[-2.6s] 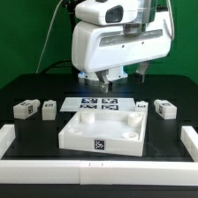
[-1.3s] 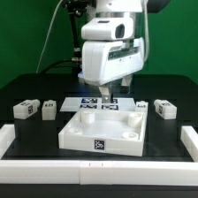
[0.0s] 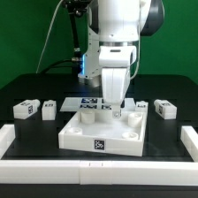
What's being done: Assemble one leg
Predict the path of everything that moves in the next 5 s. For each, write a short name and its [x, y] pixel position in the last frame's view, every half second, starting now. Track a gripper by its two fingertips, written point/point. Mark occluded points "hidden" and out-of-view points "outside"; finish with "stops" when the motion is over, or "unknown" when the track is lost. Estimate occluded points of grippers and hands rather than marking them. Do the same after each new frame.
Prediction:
white square tabletop: [105, 131] [105, 131] [102, 130] [103, 133] [107, 137] [122, 143] [140, 145] [145, 145] [150, 146] stops
gripper: [117, 118]/[120, 109] [117, 120]/[124, 111] [119, 117]/[120, 115] [119, 116]/[120, 116] [123, 121]/[123, 120] [131, 126]/[131, 125] [140, 129]/[140, 128] [151, 130]/[150, 129] [151, 134]/[148, 125] [152, 136]/[148, 123] [149, 109]/[151, 100]

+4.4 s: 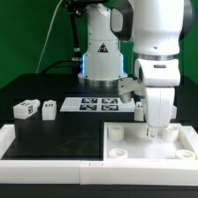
white table leg: [166, 109] [166, 109] [166, 109] [166, 109] [166, 109] [166, 109] [166, 109] [166, 109] [165, 109] [165, 109] [166, 105]
gripper: [152, 136]/[148, 123] [150, 114]/[150, 104] [147, 108]/[153, 99] [143, 106]/[166, 102] [155, 104]/[181, 102] [152, 101]/[177, 101] [152, 102]/[176, 102] [154, 108]/[178, 104] [157, 110]/[176, 107] [161, 109]/[172, 108] [160, 97]/[171, 95]

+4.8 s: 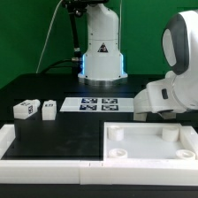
white table leg: [165, 109] [167, 99] [165, 93] [158, 92] [160, 93] [169, 97] [177, 104] [185, 112] [187, 123] [188, 127] [187, 133]
gripper: [161, 109]/[172, 108] [161, 89]/[173, 87] [162, 94]/[173, 93] [150, 84]/[164, 83] [147, 88]/[161, 87] [161, 92]/[177, 90] [159, 90]/[175, 89] [174, 104]/[190, 102] [179, 117]/[195, 115] [179, 119]/[195, 117] [178, 127]/[193, 125]

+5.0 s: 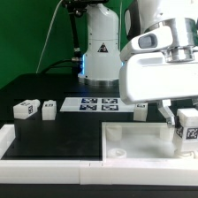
gripper: [178, 127]/[193, 125] [179, 127]/[195, 126] [169, 129]/outside [172, 114]/outside [171, 118]/outside [168, 119]/outside [176, 122]/outside [178, 121]/[195, 119] [181, 120]/outside [181, 118]/outside [171, 124]/outside

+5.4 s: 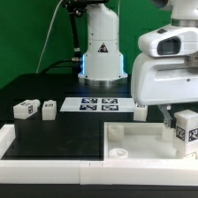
gripper: [174, 126]/outside [180, 127]/outside [179, 125]/[196, 128] [185, 124]/[196, 130] [178, 122]/outside [172, 128]/outside [176, 130]/outside [180, 128]/outside [183, 126]/[196, 132] [177, 123]/outside [171, 128]/outside

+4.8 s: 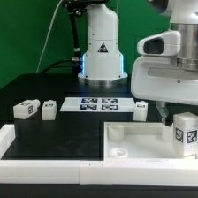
gripper: [172, 126]/outside [172, 129]/outside [181, 129]/[196, 128] [180, 127]/[196, 131] [181, 125]/[196, 133] [174, 122]/outside [175, 128]/outside [182, 129]/outside [181, 127]/outside [183, 127]/[195, 133] [177, 124]/outside

